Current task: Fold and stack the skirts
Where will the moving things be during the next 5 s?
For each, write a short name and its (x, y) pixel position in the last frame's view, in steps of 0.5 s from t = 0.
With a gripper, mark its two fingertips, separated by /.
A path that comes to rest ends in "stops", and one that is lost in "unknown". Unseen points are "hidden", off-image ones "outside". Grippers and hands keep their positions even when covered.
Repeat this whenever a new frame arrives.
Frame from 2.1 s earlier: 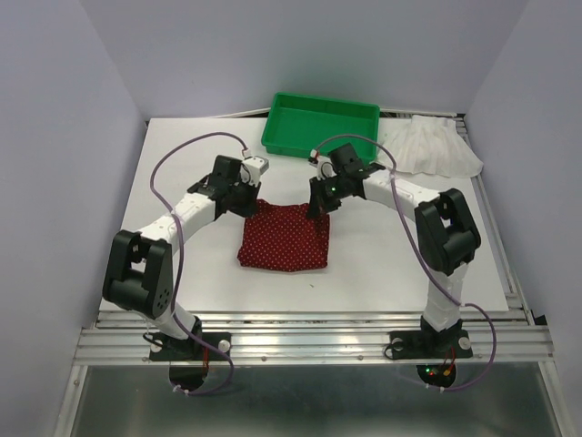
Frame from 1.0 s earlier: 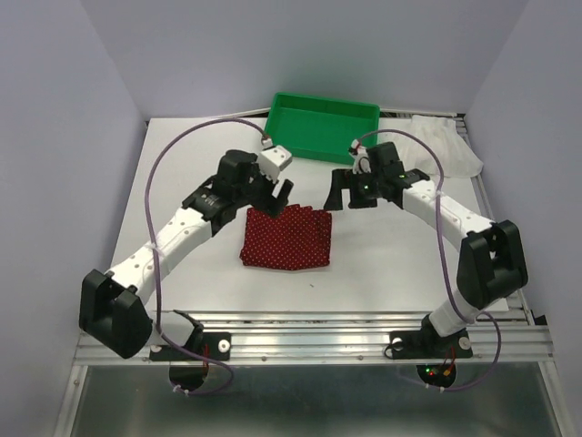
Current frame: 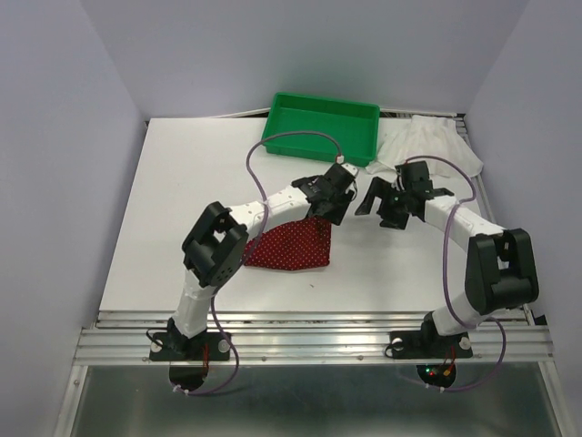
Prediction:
red polka-dot skirt: (286, 239) (288, 238) (290, 236) (291, 233) (292, 230) (292, 225) (292, 225) (296, 222) (314, 213) (321, 217) (322, 217)
robot's left gripper: (323, 212)/(338, 219) (324, 225)/(334, 230) (328, 223)/(328, 223) (327, 214)/(327, 214) (325, 208)/(325, 208) (322, 198)/(322, 198) (320, 196)/(320, 196) (312, 194)/(324, 194) (260, 152)/(286, 153) (270, 232)/(288, 229) (276, 244)/(297, 238)
robot's right gripper: (356, 212)/(379, 223) (351, 221)/(371, 234) (346, 221)/(364, 231) (328, 223)/(342, 231) (313, 221)/(325, 228) (308, 222)/(318, 229) (309, 225)/(317, 232) (319, 222)/(319, 222) (343, 215)/(343, 215) (347, 225)/(347, 225) (349, 222)/(350, 222)

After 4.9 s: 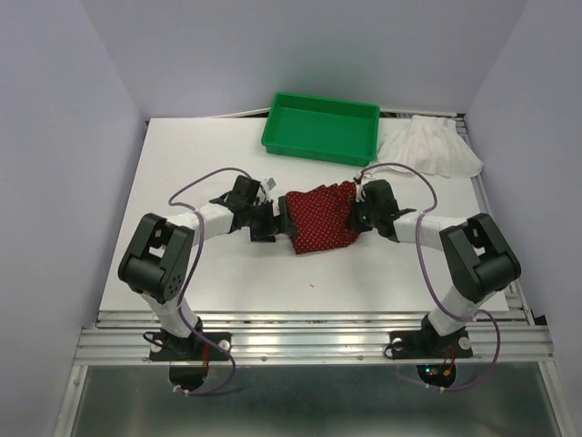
red polka-dot skirt: (322, 218) (322, 217) (328, 211) (356, 181) (387, 145) (413, 126) (454, 135) (448, 134) (442, 133) (442, 133) (431, 136)
robot's left gripper: (277, 240)/(298, 234) (288, 247)/(303, 239) (304, 242)/(304, 242) (325, 201)/(325, 201) (360, 158)/(360, 158) (384, 142)/(384, 142) (358, 140)/(380, 149) (350, 132)/(373, 140) (320, 135)/(345, 141) (297, 135)/(322, 138) (290, 138)/(315, 138)
robot's right gripper: (349, 222)/(350, 222) (349, 222)/(349, 222) (350, 222)/(351, 222) (378, 195)/(379, 194) (419, 147)/(419, 147) (441, 131)/(442, 131) (474, 149)/(474, 150) (456, 137)/(478, 149) (457, 100)/(476, 106) (436, 117)/(454, 122) (413, 131)/(431, 133)

